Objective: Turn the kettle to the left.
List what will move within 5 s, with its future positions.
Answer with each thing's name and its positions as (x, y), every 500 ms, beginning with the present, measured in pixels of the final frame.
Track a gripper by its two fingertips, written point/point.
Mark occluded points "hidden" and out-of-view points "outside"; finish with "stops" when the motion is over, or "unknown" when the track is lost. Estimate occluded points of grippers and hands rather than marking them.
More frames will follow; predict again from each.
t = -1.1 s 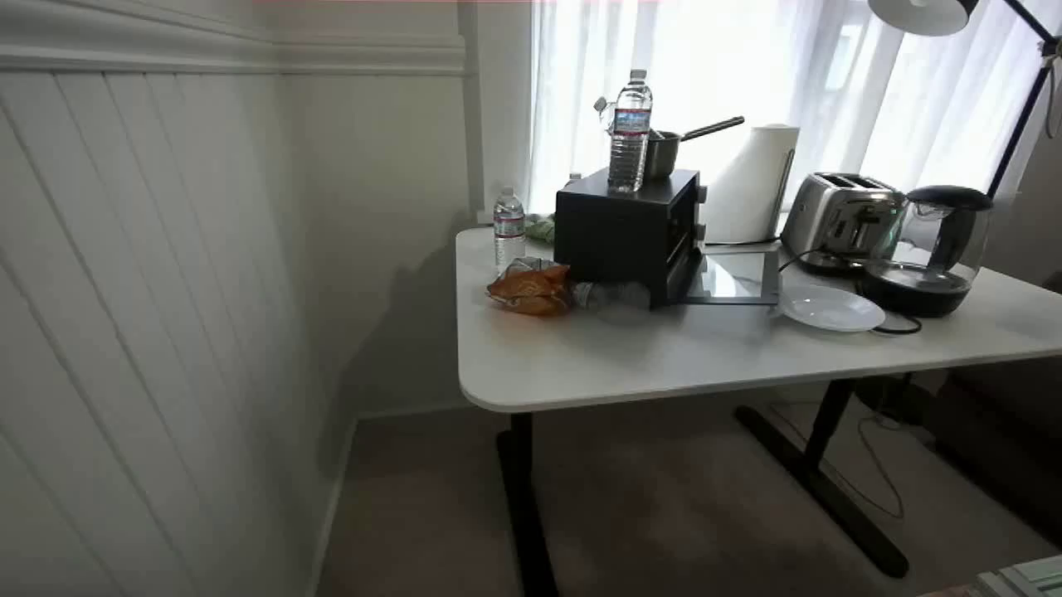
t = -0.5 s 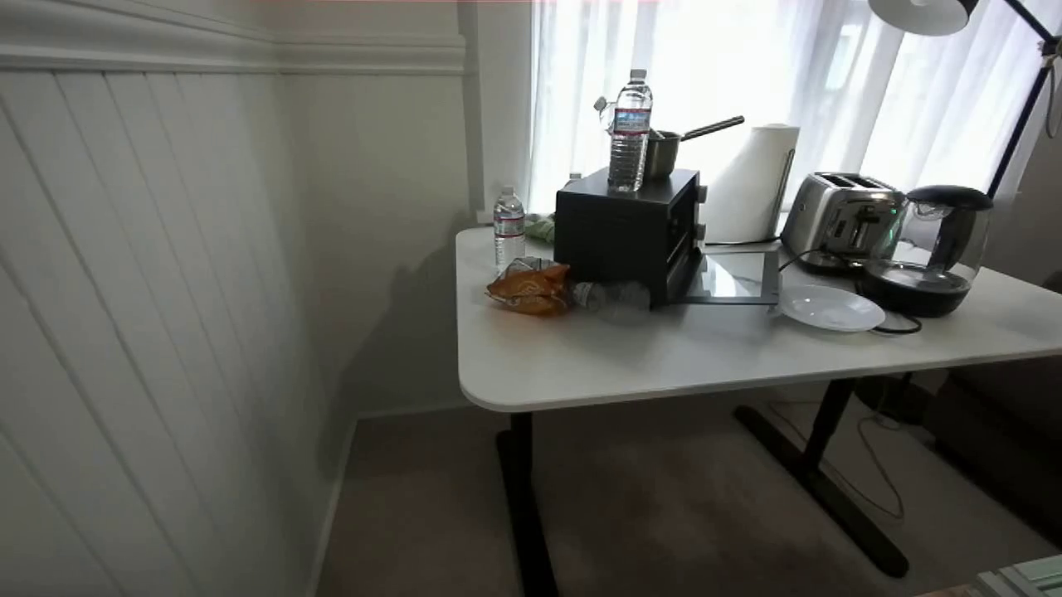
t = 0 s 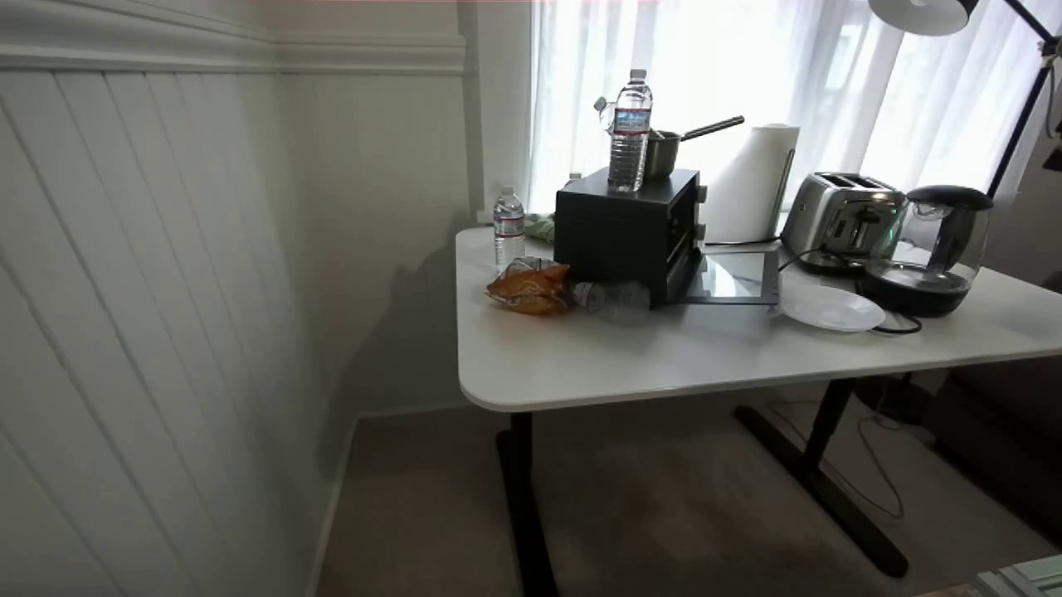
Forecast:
gripper: outside/(1055, 172) (1049, 147)/(1009, 155) (1003, 157)/(983, 160) (962, 171)/(962, 171) (952, 182)/(952, 182) (950, 188)/(950, 188) (963, 196)/(962, 196) (991, 211)/(991, 211) (1015, 221)/(1015, 221) (1024, 217)/(1023, 217) (995, 222)/(994, 222)

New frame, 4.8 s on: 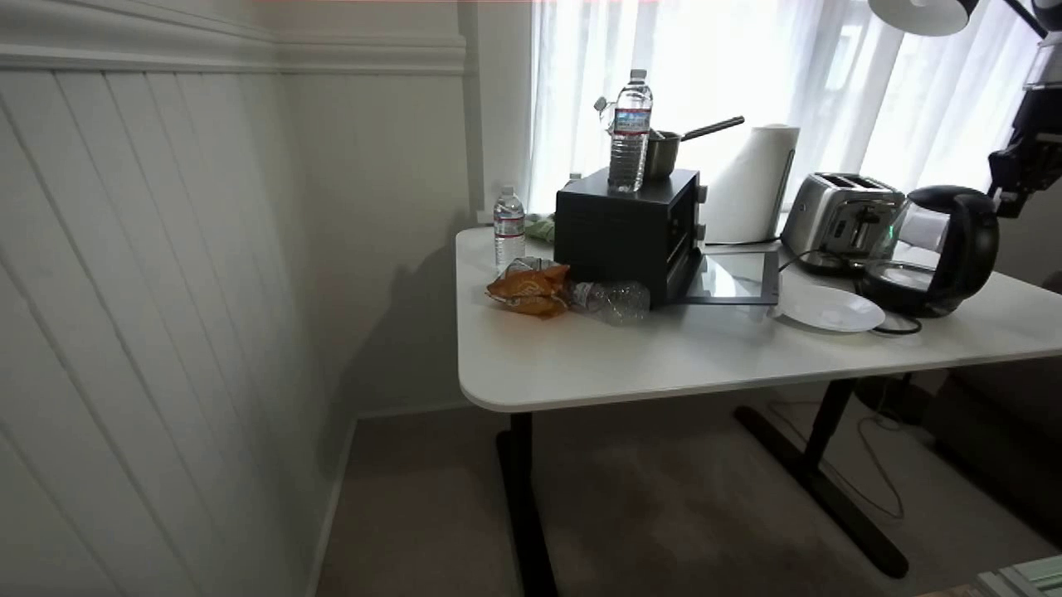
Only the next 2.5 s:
gripper: (1008, 218)/(1008, 218) (975, 225)/(975, 225) (952, 222)/(951, 222) (944, 223)/(944, 223) (989, 218)/(983, 217) (1056, 154)/(1017, 153)

